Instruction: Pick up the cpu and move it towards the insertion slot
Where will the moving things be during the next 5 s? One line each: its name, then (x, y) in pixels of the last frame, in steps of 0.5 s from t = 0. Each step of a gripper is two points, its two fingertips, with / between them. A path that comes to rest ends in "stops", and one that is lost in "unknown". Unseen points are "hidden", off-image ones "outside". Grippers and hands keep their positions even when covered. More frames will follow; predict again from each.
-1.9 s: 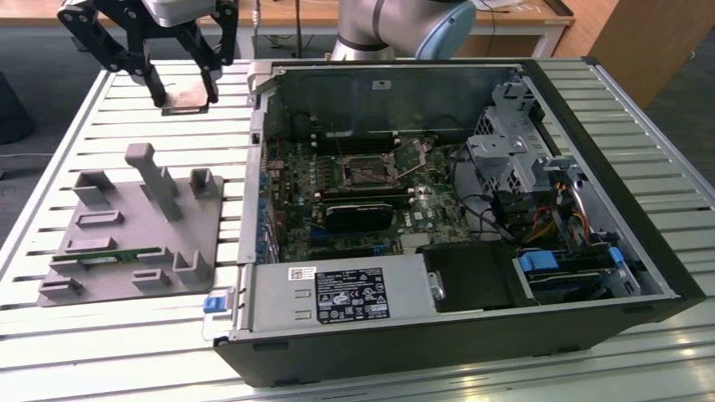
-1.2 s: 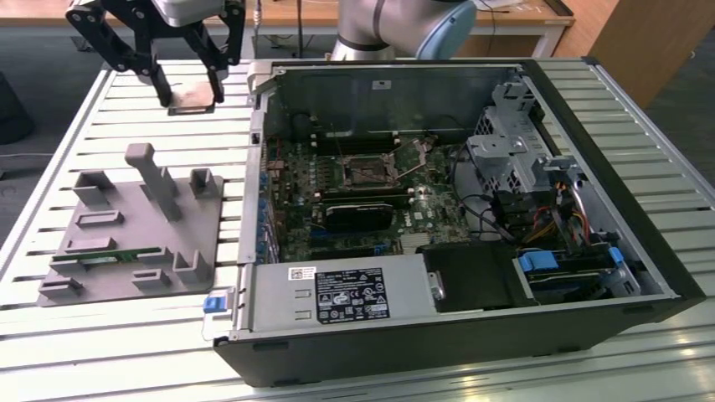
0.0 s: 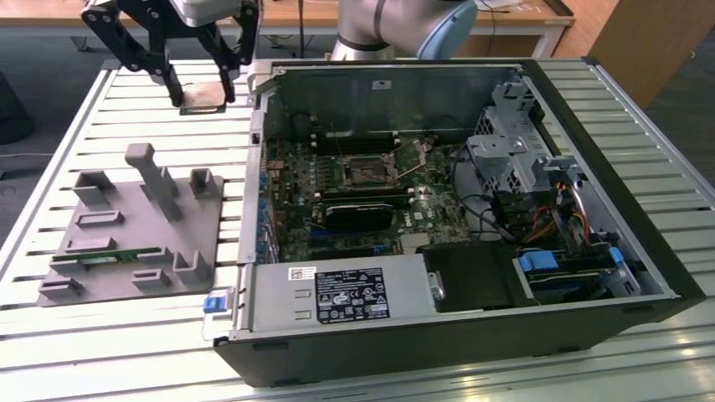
square silver CPU: (203, 97) (207, 97) (212, 97) (217, 97) (222, 97) (226, 97) (230, 96) (236, 96) (242, 96) (249, 96) (259, 96)
gripper: (229, 98)/(184, 101) (233, 98)/(189, 101) (238, 98)/(193, 101) (242, 98)/(198, 101) (246, 98)/(202, 101) (251, 98)/(207, 101) (255, 97)/(211, 100) (260, 97)/(216, 100) (267, 97)/(223, 100) (273, 97)/(230, 100) (283, 97)/(240, 100)

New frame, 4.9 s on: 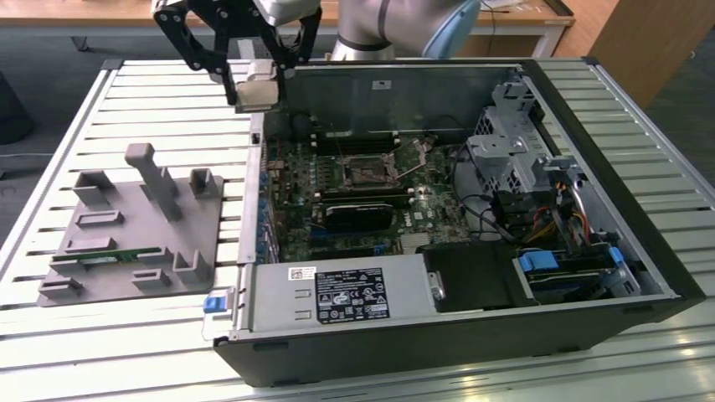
square silver CPU: (257, 96) (267, 95) (275, 95) (283, 95) (287, 95) (293, 95) (298, 95) (304, 95) (309, 95) (316, 95) (324, 94)
gripper: (281, 97)/(238, 100) (290, 97)/(247, 99) (299, 96)/(256, 99) (305, 96)/(262, 99) (310, 96)/(268, 99) (315, 96)/(273, 99) (320, 96)/(278, 99) (325, 96)/(284, 99) (332, 96)/(290, 98) (338, 95)/(297, 98) (346, 95)/(305, 98)

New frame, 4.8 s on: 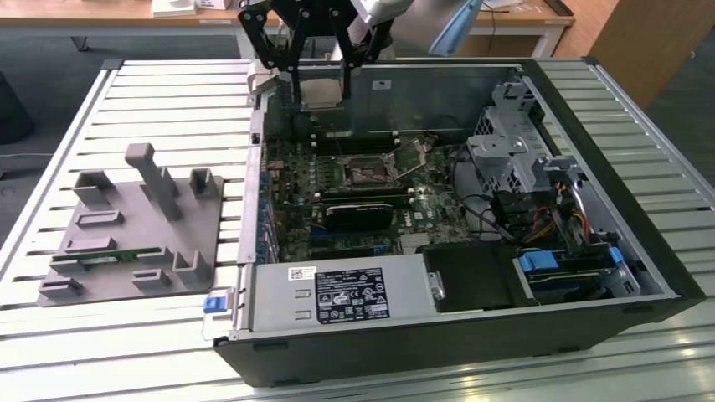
square silver CPU: (321, 94) (328, 94) (335, 93) (341, 92) (348, 91) (354, 89) (359, 88) (360, 86) (362, 84) (362, 80) (362, 75)
gripper: (342, 95)/(301, 98) (350, 95)/(309, 98) (358, 95)/(317, 98) (364, 95)/(324, 97) (370, 94)/(330, 97) (376, 92)/(336, 95) (378, 89)/(338, 92) (380, 87)/(341, 89) (380, 85)/(341, 87) (380, 81)/(342, 83) (379, 75)/(342, 77)

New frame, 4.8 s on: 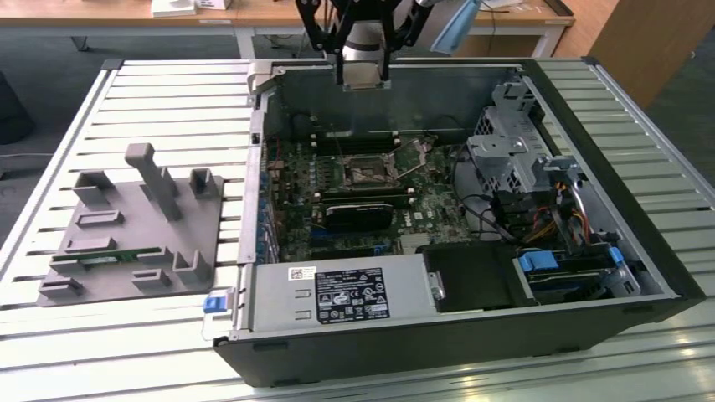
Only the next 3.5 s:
square silver CPU: (362, 77) (362, 72) (365, 68) (370, 65) (376, 63) (384, 63) (391, 63) (397, 64)
gripper: (379, 77)/(342, 80) (379, 73)/(342, 75) (382, 70)/(346, 72) (386, 67)/(350, 69) (392, 65)/(357, 67) (400, 65)/(366, 66) (408, 65)/(374, 67) (414, 66)/(380, 68)

